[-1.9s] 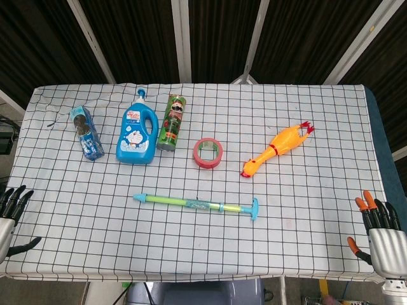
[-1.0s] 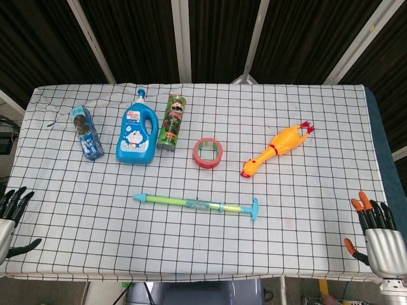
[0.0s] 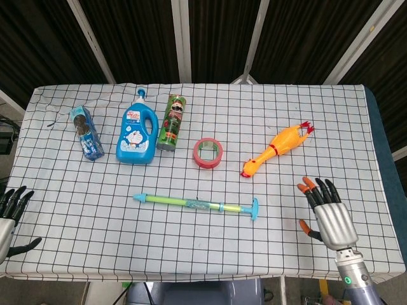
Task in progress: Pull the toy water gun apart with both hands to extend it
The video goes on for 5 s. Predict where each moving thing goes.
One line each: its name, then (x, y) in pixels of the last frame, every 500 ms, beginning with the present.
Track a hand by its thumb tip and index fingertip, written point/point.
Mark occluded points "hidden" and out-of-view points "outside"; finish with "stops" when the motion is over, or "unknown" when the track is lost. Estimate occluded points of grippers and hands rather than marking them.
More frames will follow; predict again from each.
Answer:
left hand: (41, 239)/(33, 192) (41, 238)/(33, 191) (41, 238)/(33, 191) (42, 238)/(33, 191) (41, 238)/(33, 191) (41, 238)/(33, 190) (42, 238)/(33, 190) (43, 238)/(35, 190) (45, 238)/(38, 191) (64, 224)/(63, 177) (97, 211)/(104, 179)
right hand: (301, 221)/(300, 186) (260, 226)/(253, 201) (252, 221)/(248, 201) (246, 218)/(243, 201) (241, 217)/(238, 202) (240, 217)/(237, 202) (242, 216)/(240, 202) (242, 216)/(241, 203) (243, 215)/(242, 204) (244, 218)/(242, 206) (243, 218)/(241, 207)

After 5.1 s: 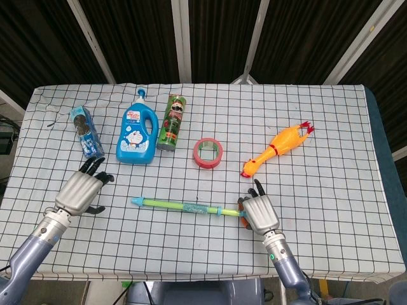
blue and green toy water gun: (195, 208) (195, 208) (195, 209) (195, 209) (195, 209) (196, 210) (193, 209) (191, 208) (190, 207) (189, 205) (187, 204)
left hand: (104, 208)/(113, 179) (128, 213)/(137, 189) (141, 212)/(149, 191) (146, 212)/(153, 193) (151, 211)/(157, 194) (153, 210)/(157, 196) (147, 211)/(150, 198) (137, 211)/(139, 198) (128, 211)/(129, 199) (117, 209)/(119, 197) (110, 207)/(112, 195)
right hand: (242, 219)/(240, 207) (243, 219)/(241, 207) (242, 220)/(240, 208) (242, 220)/(240, 208) (242, 219)/(241, 208) (243, 219)/(242, 208) (244, 218)/(243, 207) (249, 217)/(248, 205) (255, 215)/(254, 204) (262, 213)/(261, 203) (268, 212)/(267, 201)

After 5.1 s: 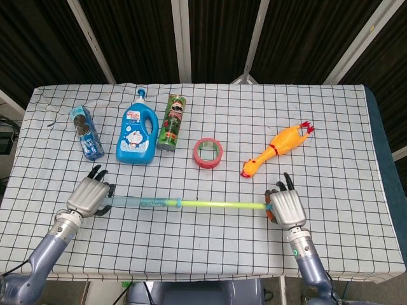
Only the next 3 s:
left hand: (109, 207)/(111, 195) (107, 207)/(108, 194) (106, 206)/(107, 194) (103, 215)/(114, 184) (103, 214)/(112, 179) (83, 230)/(86, 184) (56, 244)/(52, 197)
right hand: (268, 212)/(268, 201) (272, 210)/(271, 200) (273, 211)/(272, 200) (277, 208)/(268, 177) (282, 212)/(275, 177) (305, 229)/(305, 187) (333, 240)/(342, 199)

